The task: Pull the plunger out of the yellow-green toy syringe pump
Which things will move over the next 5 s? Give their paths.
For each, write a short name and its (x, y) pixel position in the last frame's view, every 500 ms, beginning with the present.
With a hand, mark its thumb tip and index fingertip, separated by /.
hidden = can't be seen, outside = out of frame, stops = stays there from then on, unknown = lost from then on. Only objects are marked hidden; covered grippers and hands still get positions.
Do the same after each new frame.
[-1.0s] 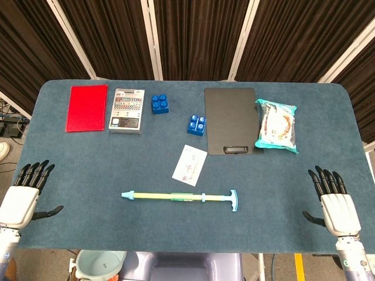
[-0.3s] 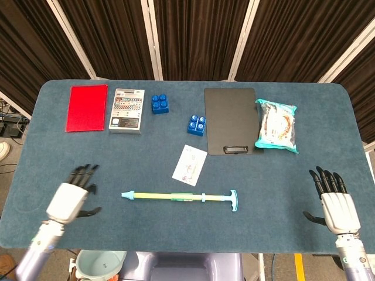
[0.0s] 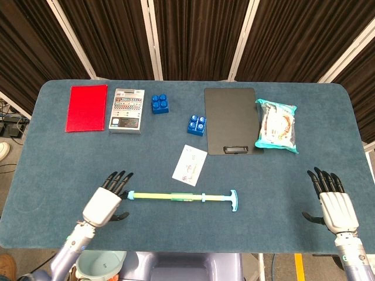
yellow-green toy syringe pump: (182, 197) (182, 197) (182, 197) (180, 188) (184, 192) (187, 195) (189, 197) (191, 197) (192, 198) (195, 197) (199, 196)
left robot hand: (129, 214)/(133, 173) (142, 204)/(146, 169) (146, 202)/(152, 169) (148, 201)/(152, 169) (151, 205)/(157, 173) (154, 207)/(161, 176) (156, 208)/(163, 177) (158, 208)/(165, 177) (158, 208)/(165, 177) (156, 209)/(163, 178) (152, 212)/(159, 180)
right robot hand: (302, 212)/(308, 171) (309, 210)/(316, 168) (311, 209)/(319, 167) (300, 211)/(305, 170) (268, 212)/(267, 171) (249, 208)/(246, 169) (238, 204)/(235, 167) (232, 199)/(229, 166) (234, 197)/(231, 167) (242, 193)/(240, 162) (253, 182)/(256, 154)

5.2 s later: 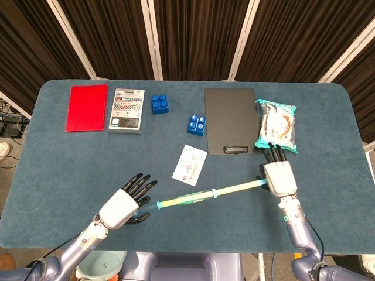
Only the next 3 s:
yellow-green toy syringe pump: (200, 196) (205, 192) (208, 188) (211, 186) (213, 185) (211, 179) (210, 180)
left robot hand: (149, 214)/(157, 181) (144, 218)/(151, 185) (140, 222)/(148, 189) (140, 222)/(147, 189) (140, 218)/(148, 186) (132, 201)/(141, 174) (119, 200)/(124, 171)
right robot hand: (257, 177)/(264, 150) (273, 161)/(280, 132) (287, 149)/(298, 119) (294, 144)/(306, 115) (296, 145)/(305, 120) (296, 174)/(301, 138) (287, 183)/(287, 145)

